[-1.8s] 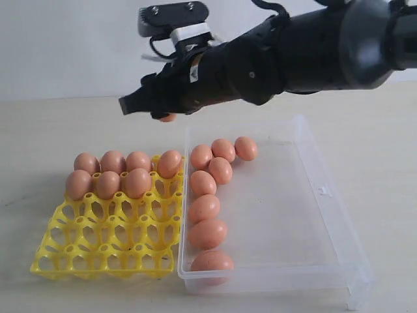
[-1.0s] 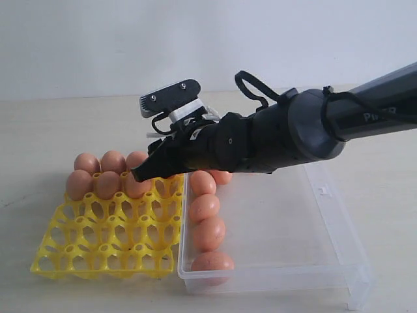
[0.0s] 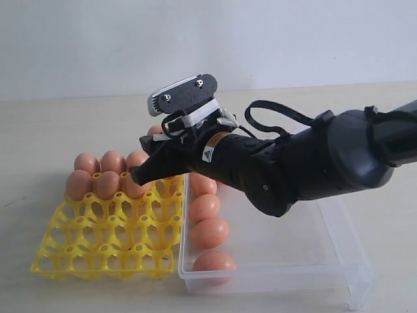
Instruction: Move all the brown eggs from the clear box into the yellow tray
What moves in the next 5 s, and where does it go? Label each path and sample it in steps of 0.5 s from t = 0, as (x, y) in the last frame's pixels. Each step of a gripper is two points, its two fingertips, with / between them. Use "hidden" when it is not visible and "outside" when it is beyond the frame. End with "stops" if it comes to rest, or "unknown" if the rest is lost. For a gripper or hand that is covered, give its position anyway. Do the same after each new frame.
brown egg: (157, 139) (158, 164) (162, 173) (165, 181) (166, 183) (166, 183) (166, 183) (166, 183) (166, 183) hidden hidden
brown egg: hidden hidden hidden (221, 170) (221, 170) (222, 170) (224, 170) hidden (72, 122) (64, 152) (55, 190)
robot's right gripper: (143, 144)/(170, 130) (144, 167)/(170, 154) (140, 155)/(172, 134) (202, 147)/(231, 137) (213, 152)/(241, 149) (210, 163)/(237, 160) (210, 171)/(236, 167) (212, 163)/(236, 157) (74, 123)/(106, 109) (25, 178)/(57, 164) (37, 194)/(69, 182)

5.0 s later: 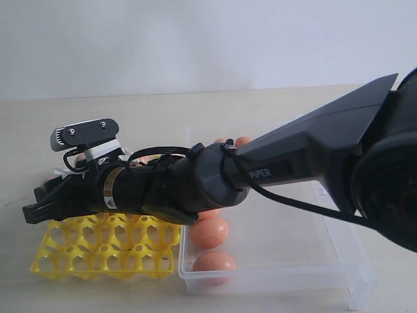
brown egg: (55, 190) (68, 207) stops
brown egg: (205, 209) (205, 209) (205, 209) (205, 209) (205, 209) hidden hidden hidden hidden (106, 195) (96, 199)
brown egg: (209, 233) (209, 233) (209, 233) (209, 233) (208, 232) (207, 229) (205, 225) stops
robot's right gripper: (37, 194)/(69, 182) (49, 190)/(86, 176) (209, 177)/(212, 175) (194, 197)/(223, 181) (193, 201)/(222, 187) (195, 211)/(223, 196) (183, 143)/(213, 125) (119, 183)/(146, 156) (95, 212)/(120, 182) (93, 210)/(117, 180) (82, 211)/(108, 183)

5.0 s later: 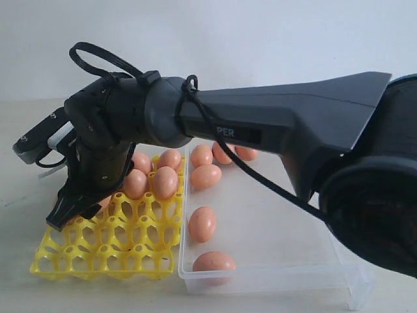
brown egg: (68, 207) (68, 207) (67, 207) (67, 207) (67, 207) (67, 207) (65, 207) (63, 206) (59, 204) stops
brown egg: (96, 199) (88, 173) (98, 208) (98, 208) (98, 208) (98, 208) (96, 207) (94, 207) (89, 206) stops
brown egg: (203, 224) (203, 224) (203, 224) (203, 224) (203, 224) (203, 224) (202, 221) (201, 218) hidden hidden (99, 171)
brown egg: (214, 268) (214, 268) (214, 268) (214, 268) (214, 268) (214, 268) (208, 268) (202, 268) (196, 267) stops
yellow egg tray: (112, 220) (112, 220) (112, 220) (112, 220) (112, 220) (112, 220) (110, 220) (107, 220) (102, 220) stops
clear plastic box: (266, 212) (266, 212) (266, 212) (266, 212) (266, 212) (266, 212) (262, 213) (258, 214) (254, 214) stops
robot's right gripper: (82, 211)/(108, 183) (71, 185)/(99, 156) (84, 205)/(113, 172) (155, 151)/(183, 119) (193, 223)/(227, 200) (184, 211)/(219, 196) (185, 220)/(220, 207) (183, 225)/(216, 212) (192, 217)/(217, 202) (125, 161)/(153, 145) (88, 183)/(118, 168)

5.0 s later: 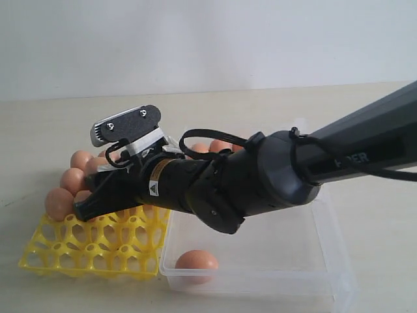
brown egg: (99, 171) (103, 187) (120, 207) stops
brown egg: (196, 267) (196, 267) (196, 267) (196, 267) (196, 267) (196, 267) (196, 267) (193, 258) (189, 252) hidden hidden
robot's right gripper: (88, 183)/(118, 168) (92, 202)/(128, 181) (194, 209)/(217, 183) (204, 254)/(224, 224) (197, 267)/(212, 234) (195, 266)/(208, 233) (193, 266)/(207, 234) (193, 273)/(206, 242) (189, 271)/(201, 239) (207, 228)/(220, 200) (127, 183)/(152, 162)

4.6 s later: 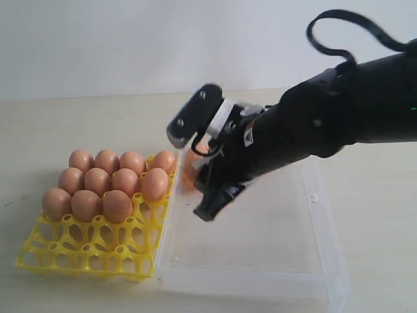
brown egg: hidden hidden (136, 185) (140, 195) (145, 205) stops
brown egg: (198, 176) hidden hidden hidden (198, 176) (198, 176) (198, 176) (197, 176) (198, 175) (180, 134) (92, 156)
robot's right gripper: (198, 192)/(214, 165) (126, 187)/(152, 166) (130, 202)/(155, 182) (135, 177)/(165, 146) (208, 154)/(243, 141) (213, 180)/(233, 153) (210, 198)/(210, 163) (197, 194)/(198, 161) (192, 194)/(194, 168) (189, 135)/(209, 111) (31, 175)/(64, 151)

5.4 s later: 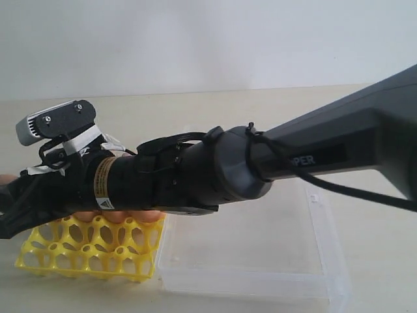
brown egg: (8, 188) (20, 214) (30, 221) (40, 227) (46, 231) stops
brown egg: hidden (243, 150) (243, 150) (243, 150) (243, 150) (243, 150) (244, 150) (247, 149) (247, 147) (147, 154) (72, 159)
robot's right gripper: outside/(23, 178) (5, 221)/(37, 205) (12, 209)/(50, 195) (159, 126)/(178, 114) (244, 137)/(269, 129) (230, 140)/(253, 135) (229, 140)/(251, 134) (229, 149)/(251, 141) (232, 156)/(254, 148) (192, 115)/(218, 108) (52, 215)/(84, 194)

